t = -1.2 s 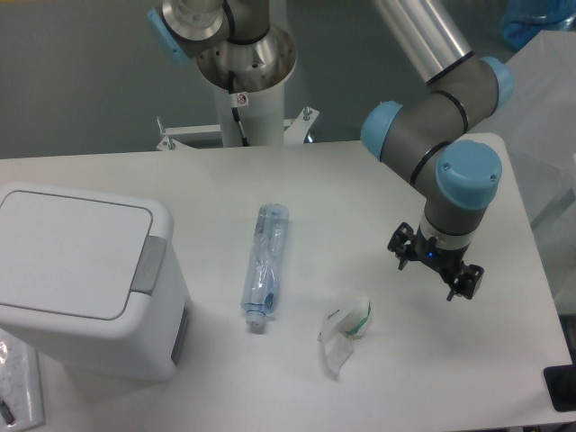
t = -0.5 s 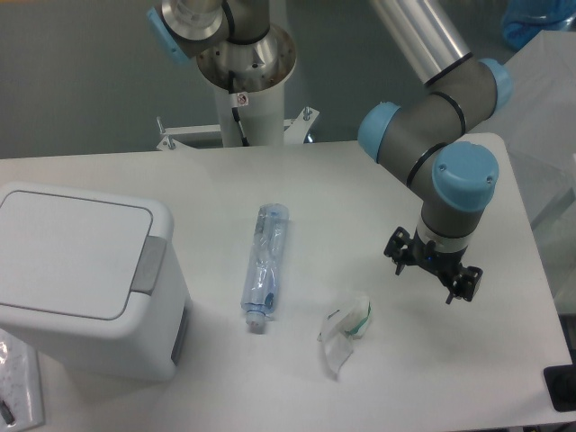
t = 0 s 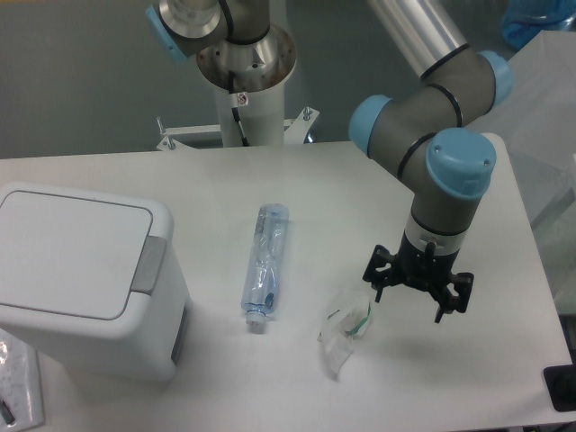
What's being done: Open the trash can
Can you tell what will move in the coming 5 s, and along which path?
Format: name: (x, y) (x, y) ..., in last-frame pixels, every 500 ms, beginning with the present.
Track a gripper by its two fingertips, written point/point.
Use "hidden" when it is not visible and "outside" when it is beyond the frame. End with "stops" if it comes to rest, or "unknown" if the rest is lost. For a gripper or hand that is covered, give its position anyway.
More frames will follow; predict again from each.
white trash can lid: (70, 254) (70, 254) (70, 254) (70, 254) (70, 254) (70, 254) (70, 254) (45, 232) (13, 203) (9, 220) (9, 220)
gripper: (438, 319)/(383, 300) (412, 348)/(347, 338) (343, 338)/(271, 324) (263, 291)/(192, 269) (239, 296)/(172, 272) (232, 306)/(167, 282) (228, 299)/(161, 275) (219, 298)/(153, 274) (221, 301)/(155, 276) (231, 300)/(162, 275) (333, 298)/(265, 285)

